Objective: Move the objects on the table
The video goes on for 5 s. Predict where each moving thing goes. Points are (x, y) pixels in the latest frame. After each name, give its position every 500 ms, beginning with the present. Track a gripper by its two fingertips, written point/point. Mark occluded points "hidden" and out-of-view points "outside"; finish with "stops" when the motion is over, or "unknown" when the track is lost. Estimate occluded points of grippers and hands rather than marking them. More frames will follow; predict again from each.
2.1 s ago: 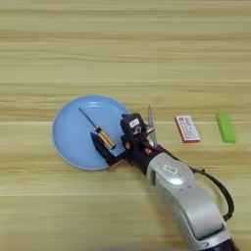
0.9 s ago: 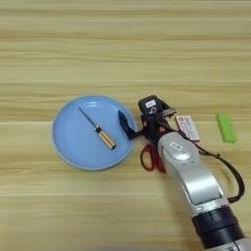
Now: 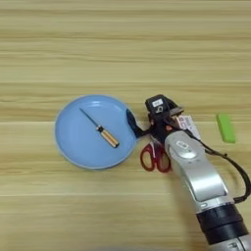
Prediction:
small red and white box: (187, 129) (187, 129) hidden (187, 129) (187, 129) (187, 129) (187, 129) (186, 129) (186, 130) (177, 122) (160, 111)
black robot gripper: (127, 109)/(159, 96) (129, 108)/(161, 96) (143, 96)/(178, 86) (161, 106)/(196, 99) (165, 120)/(199, 115) (165, 120)/(197, 115) (169, 120)/(194, 116) (173, 120)/(191, 116) (173, 120)/(191, 116) (164, 113)/(182, 109) (145, 102)/(163, 98)

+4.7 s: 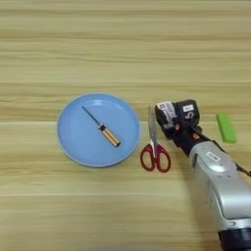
small red and white box: (169, 115) (153, 108) (138, 111) (123, 115) (102, 123) (100, 128) (97, 133) (95, 138) stops
black robot gripper: (156, 106)/(174, 102) (138, 100)/(155, 95) (123, 104)/(139, 98) (108, 109)/(124, 101) (87, 118)/(103, 109) (82, 123)/(101, 111) (76, 128)/(99, 112) (71, 133)/(97, 114) (80, 122)/(111, 103) (96, 111)/(129, 95) (125, 104)/(158, 92)

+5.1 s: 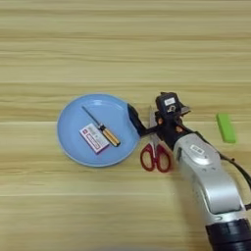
black robot gripper: (128, 103)/(161, 92) (162, 103)/(197, 97) (151, 113)/(184, 107) (143, 119)/(176, 110) (141, 121)/(174, 112) (150, 120)/(182, 111) (162, 119)/(195, 111) (172, 120)/(206, 112) (165, 123)/(202, 113) (149, 139)/(184, 123) (133, 155)/(166, 133)

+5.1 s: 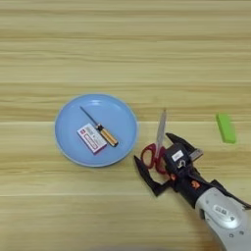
blue round plate: (96, 130) (96, 130) (96, 130) (96, 130) (96, 130) (96, 130) (96, 130) (96, 130) (96, 135) (100, 131) (104, 127)
yellow-handled screwdriver: (100, 127) (100, 127) (100, 127) (100, 127) (100, 127) (100, 127) (100, 127) (100, 127) (98, 130) (102, 127) (106, 124)
small red and white box: (92, 138) (92, 138) (92, 138) (92, 138) (92, 138) (92, 138) (92, 138) (92, 138) (94, 144) (96, 139) (98, 135)
red-handled scissors: (158, 144) (160, 142) (166, 137) (178, 130) (183, 127) (183, 127) hidden (183, 127) stops
black robot gripper: (134, 155)/(166, 133) (137, 153)/(169, 132) (145, 148)/(178, 129) (162, 143)/(197, 127) (166, 136)/(202, 124) (153, 124)/(190, 110) (133, 106)/(166, 92) (117, 110)/(148, 95) (113, 114)/(142, 97) (122, 112)/(152, 95) (131, 110)/(162, 93)

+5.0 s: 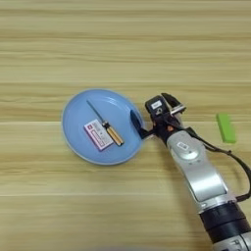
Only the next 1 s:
blue round plate: (104, 127) (115, 119) (124, 117)
yellow-handled screwdriver: (106, 124) (122, 119) (133, 118)
small red and white box: (98, 135) (110, 127) (120, 125)
black robot gripper: (131, 110)/(162, 93) (139, 109)/(170, 93) (149, 107)/(181, 93)

